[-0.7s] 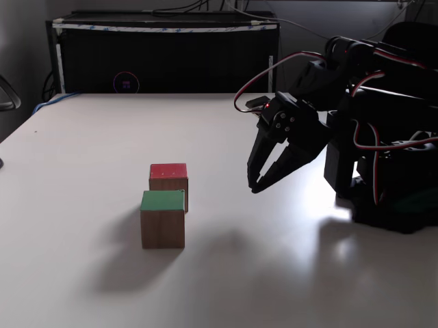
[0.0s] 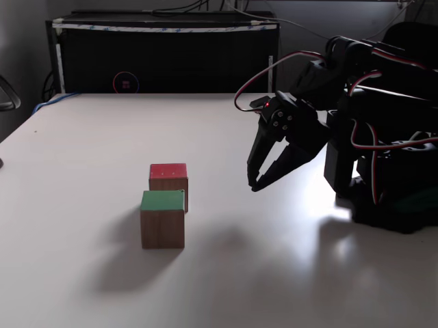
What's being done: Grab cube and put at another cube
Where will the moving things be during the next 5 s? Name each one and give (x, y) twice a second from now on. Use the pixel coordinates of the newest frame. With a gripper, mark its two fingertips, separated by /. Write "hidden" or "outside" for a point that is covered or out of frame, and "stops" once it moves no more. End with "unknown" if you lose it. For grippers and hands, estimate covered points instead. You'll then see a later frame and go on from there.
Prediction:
green-topped wooden cube: (163, 219) (163, 219) (163, 219) (163, 219) (163, 219) (164, 219) (162, 218) (163, 174) (164, 131) (170, 137) (170, 150)
gripper: (255, 190)/(254, 190) (245, 175)/(225, 160) (231, 159)/(194, 134) (201, 191)/(154, 180) (188, 210)/(139, 204) (185, 227)/(142, 223) (180, 228)/(143, 223) (179, 174)/(143, 167) (177, 133)/(144, 124) (189, 146)/(157, 139) (189, 162)/(157, 157)

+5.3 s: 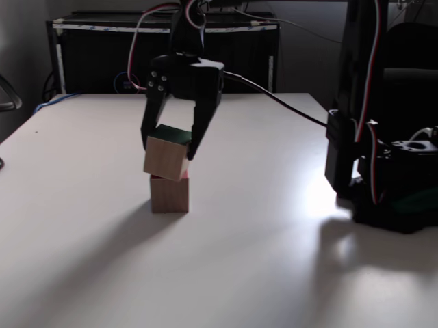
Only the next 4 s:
gripper: (187, 165)/(156, 161) (188, 169)/(147, 164) (193, 158)/(141, 153) (205, 91)/(169, 68) (226, 107)/(225, 106) (239, 169)/(238, 169) (255, 194)/(255, 194) stops

